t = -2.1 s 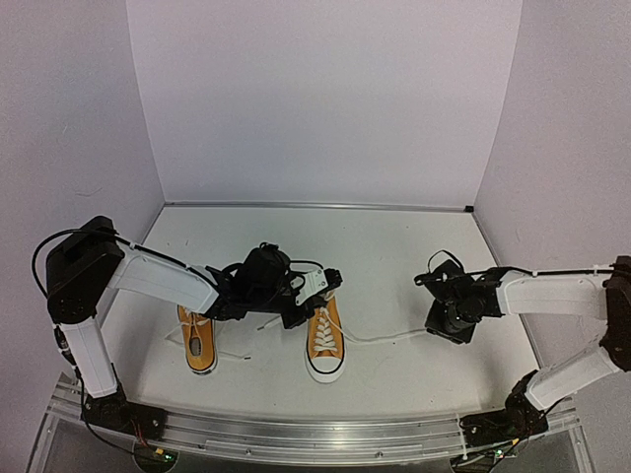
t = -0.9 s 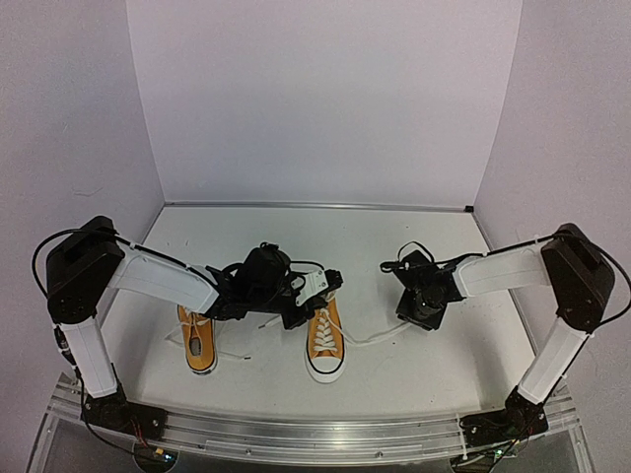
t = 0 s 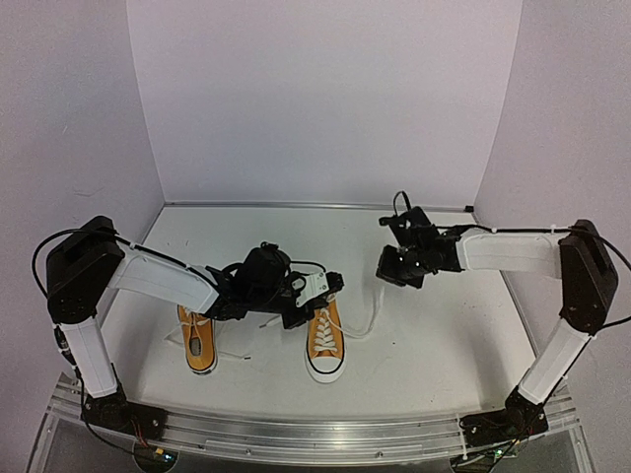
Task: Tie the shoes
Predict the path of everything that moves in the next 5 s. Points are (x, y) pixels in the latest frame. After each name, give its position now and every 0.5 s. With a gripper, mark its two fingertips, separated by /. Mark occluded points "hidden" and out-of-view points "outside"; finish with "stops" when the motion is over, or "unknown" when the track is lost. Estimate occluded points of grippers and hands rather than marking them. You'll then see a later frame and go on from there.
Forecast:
white shoelace: (333, 328) (321, 320) (320, 323) (320, 326) (320, 326) (320, 326) (312, 323) stops
left gripper: (321, 306)/(321, 310) (317, 309)/(317, 313) (315, 310)/(315, 314) (314, 311)/(314, 315) (314, 311)/(314, 315) (313, 310)/(313, 316) (276, 275)/(284, 284) (251, 300)/(259, 306) (248, 315)/(254, 317) (248, 301)/(253, 303) (248, 283)/(252, 286)
right gripper: (380, 276)/(384, 280) (290, 240)/(292, 244) (299, 239)/(301, 243) (320, 265)/(323, 270) (321, 303)/(325, 308) stops

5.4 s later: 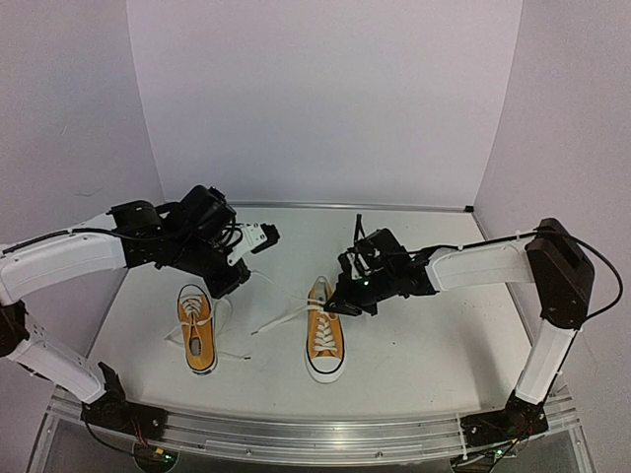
white shoelace: (310, 317) (304, 313) (312, 324) hidden (326, 334) stops
left gripper: (248, 271)/(250, 274) (213, 263)/(215, 266) (292, 330)/(293, 333) (347, 380)/(348, 383) (367, 388)/(369, 391) (357, 365)/(359, 374) (307, 296)/(312, 300) (272, 288)/(276, 292) (269, 283)/(274, 287) (272, 285)/(277, 289) (281, 294)/(287, 298)
right gripper: (322, 307)/(324, 310) (324, 306)/(326, 309) (324, 302)/(326, 305) (326, 297)/(328, 300) (327, 295)/(329, 298) (327, 295)/(329, 298) (322, 297)/(324, 300) (303, 304)/(305, 307) (283, 318)/(285, 322) (286, 293)/(288, 297) (315, 298)/(320, 302)

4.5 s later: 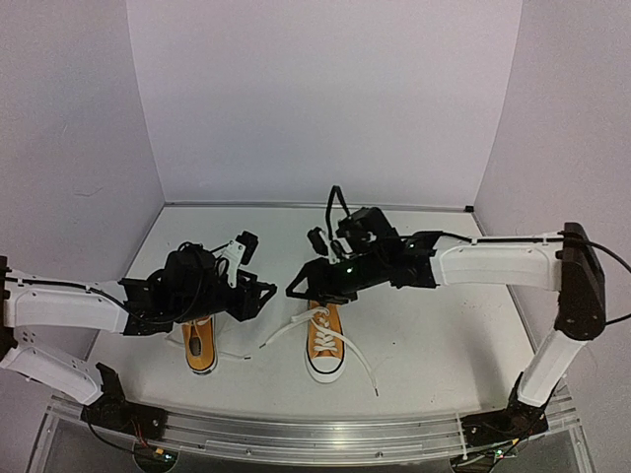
left gripper: (272, 285)/(277, 289) (281, 295)/(287, 299) (289, 302)/(294, 307) (296, 309)/(301, 314) (301, 314)/(304, 318) (303, 316)/(305, 320) (304, 317)/(305, 321) (304, 317)/(305, 321) (303, 318)/(304, 321) (303, 318)/(304, 321) (297, 306)/(301, 313)
right gripper: (286, 291)/(288, 296) (317, 298)/(322, 302) (319, 302)/(324, 306) (318, 305)/(323, 309) (318, 307)/(323, 310) (321, 310)/(326, 313) (321, 312)/(326, 315) (319, 313)/(324, 316) (321, 311)/(324, 313) stops

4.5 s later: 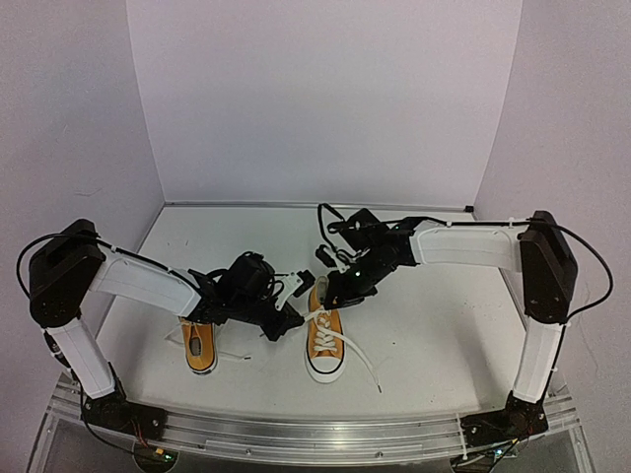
left gripper: (303, 318)/(304, 321) (297, 305)/(301, 313) (291, 291)/(299, 304) (294, 285)/(300, 304) (297, 297)/(301, 315) (300, 304)/(302, 322) (300, 304)/(303, 322) (303, 310)/(305, 327) (312, 313)/(314, 329) (320, 319)/(320, 331) (316, 323)/(315, 333)
right gripper: (324, 307)/(327, 309) (326, 308)/(328, 311) (327, 309)/(329, 312) (327, 308)/(329, 311) (325, 304)/(328, 307) (318, 295)/(323, 299) (323, 308)/(327, 311) (326, 308)/(329, 310) stops

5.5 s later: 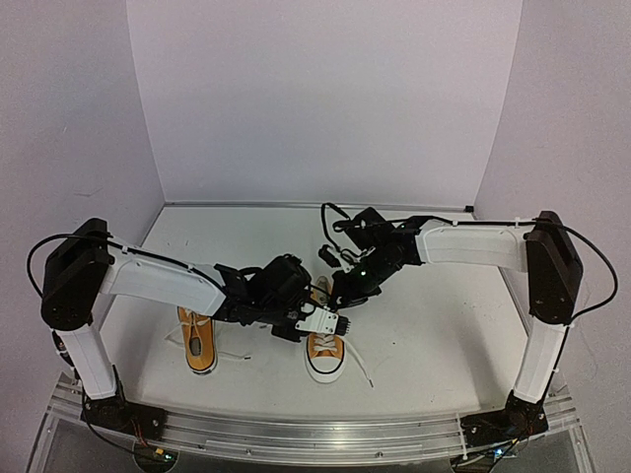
left gripper: (317, 322)/(315, 332) (319, 322)/(319, 329) (322, 322)/(322, 327) (327, 317)/(327, 321) (322, 319)/(322, 323) (321, 319)/(321, 323) (326, 319)/(326, 322) (327, 320)/(327, 324) (324, 323)/(324, 326) stops
right gripper: (328, 307)/(331, 310) (329, 307)/(332, 310) (329, 307)/(332, 310) (333, 307)/(336, 310) (334, 308)/(337, 311) (334, 307)/(338, 311) (336, 302)/(343, 309) (336, 301)/(344, 309) (332, 301)/(338, 307) stops

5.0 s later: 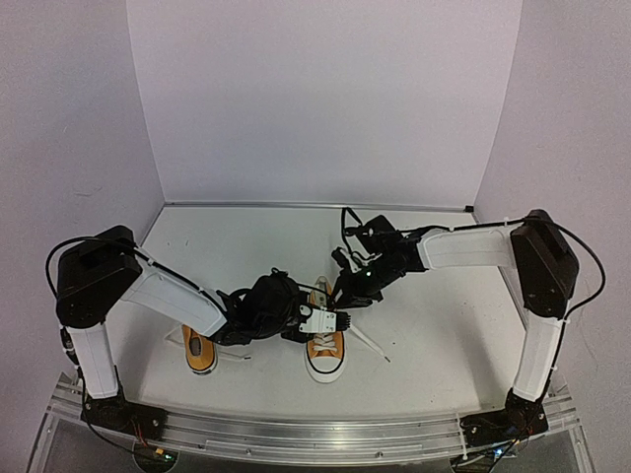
left gripper: (322, 324)/(322, 328) (322, 324)/(322, 328) (322, 324)/(322, 328) (321, 325)/(321, 329) (320, 325)/(320, 329) (320, 325)/(320, 329) (320, 325)/(320, 329) (320, 325)/(320, 329) (320, 325)/(320, 329) (320, 324)/(320, 330) (302, 309)/(302, 325)

